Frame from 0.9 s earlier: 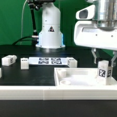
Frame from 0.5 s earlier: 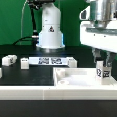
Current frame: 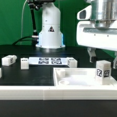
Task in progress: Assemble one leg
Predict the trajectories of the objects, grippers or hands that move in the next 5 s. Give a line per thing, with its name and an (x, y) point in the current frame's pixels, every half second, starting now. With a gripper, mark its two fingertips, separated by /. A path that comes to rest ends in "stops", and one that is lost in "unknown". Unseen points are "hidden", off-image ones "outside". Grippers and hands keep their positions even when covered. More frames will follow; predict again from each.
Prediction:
gripper: (95, 63)/(113, 67) (94, 64)/outside (94, 65)/outside (101, 65)/(111, 66) (98, 65)/(109, 66) (99, 65)/(106, 67) (96, 64)/(110, 68) (95, 64)/outside (98, 67)/outside (95, 67)/outside (101, 68)/(111, 68)

